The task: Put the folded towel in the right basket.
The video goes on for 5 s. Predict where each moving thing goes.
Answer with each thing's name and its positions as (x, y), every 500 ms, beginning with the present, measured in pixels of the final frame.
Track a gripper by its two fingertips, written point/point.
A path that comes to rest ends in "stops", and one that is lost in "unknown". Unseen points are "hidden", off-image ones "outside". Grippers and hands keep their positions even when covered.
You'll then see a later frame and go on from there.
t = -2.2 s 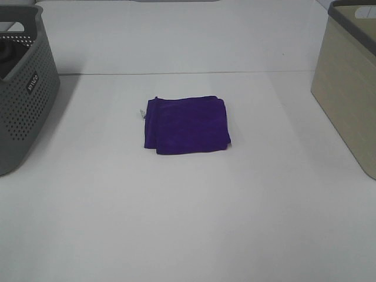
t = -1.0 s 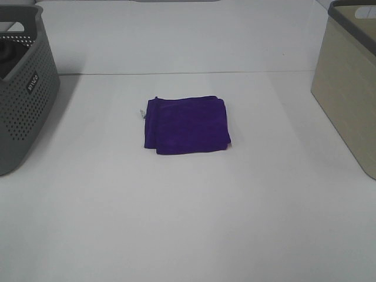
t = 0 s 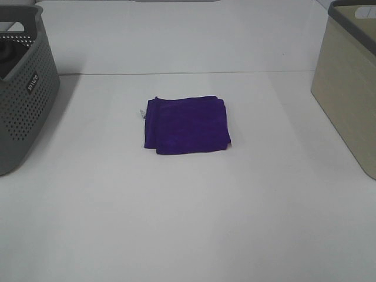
folded purple towel: (187, 125) (187, 125) (187, 125) (187, 125) (187, 125) (187, 125) (187, 125) (187, 125) (187, 125) (187, 125) (177, 126)
black robot gripper: outside outside outside outside outside (242, 60)/(283, 77) (235, 73)/(274, 90) (222, 97)/(257, 114) (220, 100)/(254, 117) (208, 106)/(240, 121) (186, 112)/(212, 120)

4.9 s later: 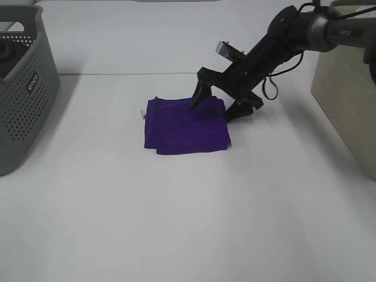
folded purple towel: (187, 125) (152, 129) (176, 83) hidden hidden hidden hidden hidden hidden hidden hidden
black robot gripper: (192, 108)/(225, 120) (171, 124)/(178, 122) (177, 64)/(181, 63) outside outside outside outside outside outside outside outside

